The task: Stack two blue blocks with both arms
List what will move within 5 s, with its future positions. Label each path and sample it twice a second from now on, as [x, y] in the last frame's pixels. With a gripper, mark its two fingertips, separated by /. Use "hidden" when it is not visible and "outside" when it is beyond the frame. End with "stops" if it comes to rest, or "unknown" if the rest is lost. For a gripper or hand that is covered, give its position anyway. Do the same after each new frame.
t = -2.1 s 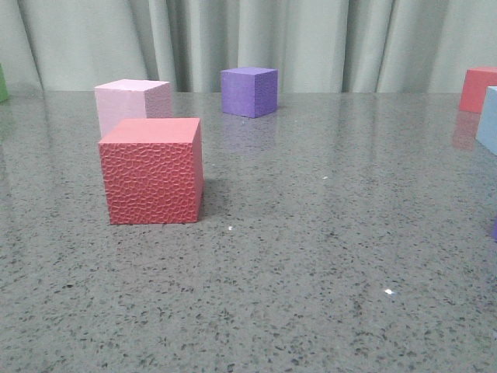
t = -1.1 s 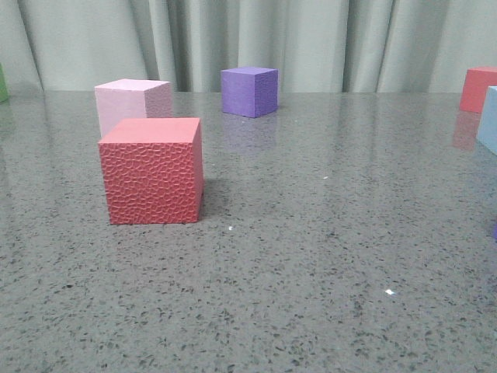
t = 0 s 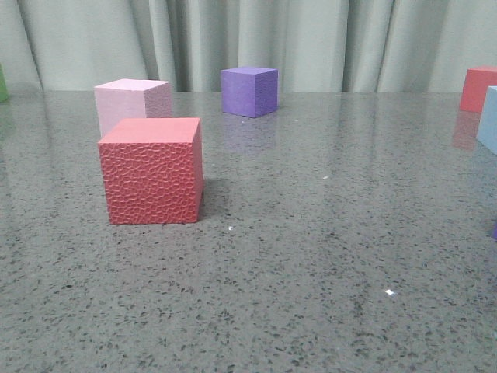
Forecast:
light blue block with creased corner: [495, 121] [495, 121] [495, 121] [495, 121] [495, 121] [495, 121] [495, 121] [495, 121] [495, 119] [484, 99] [417, 49]
robot's right gripper: outside outside outside outside outside outside outside [490, 103]/outside [491, 110]/outside [482, 80]/outside [384, 36]/[430, 41]

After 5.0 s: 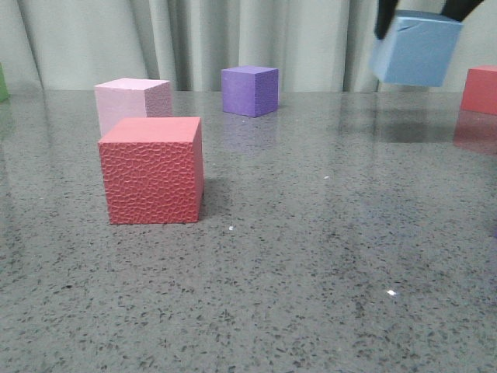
light blue block with creased corner: [415, 48] [332, 81] [309, 109] [305, 119] stops
robot's right gripper: [382, 36]/[428, 41] [296, 70]/[341, 77] [282, 98]/[325, 103] [280, 99]/[326, 104] [272, 94]/[328, 102] [278, 37]/[334, 46] outside outside outside outside outside

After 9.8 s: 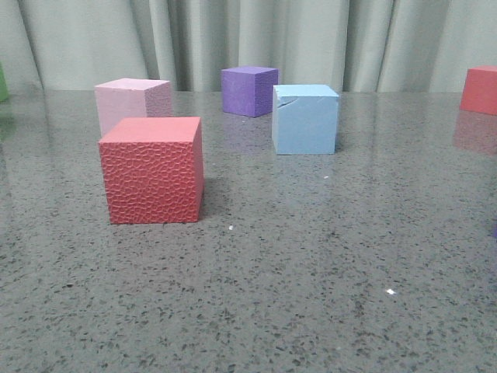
light blue block: hidden hidden hidden hidden [73, 0] [141, 0] [228, 0] [284, 6] [294, 18] [297, 18] [297, 24]

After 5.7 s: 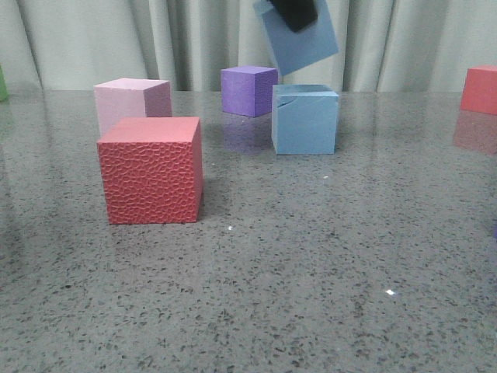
light blue block: [297, 32] [296, 38] [295, 44] [294, 49] [294, 49] [294, 49] [298, 54] [304, 61] stops
robot's left gripper: outside [271, 2]/[282, 13] [274, 1]/[285, 12] [273, 1]/[284, 12] [274, 1]/[283, 12] [273, 0]/[284, 13] outside/[285, 14] outside/[287, 17] outside outside outside

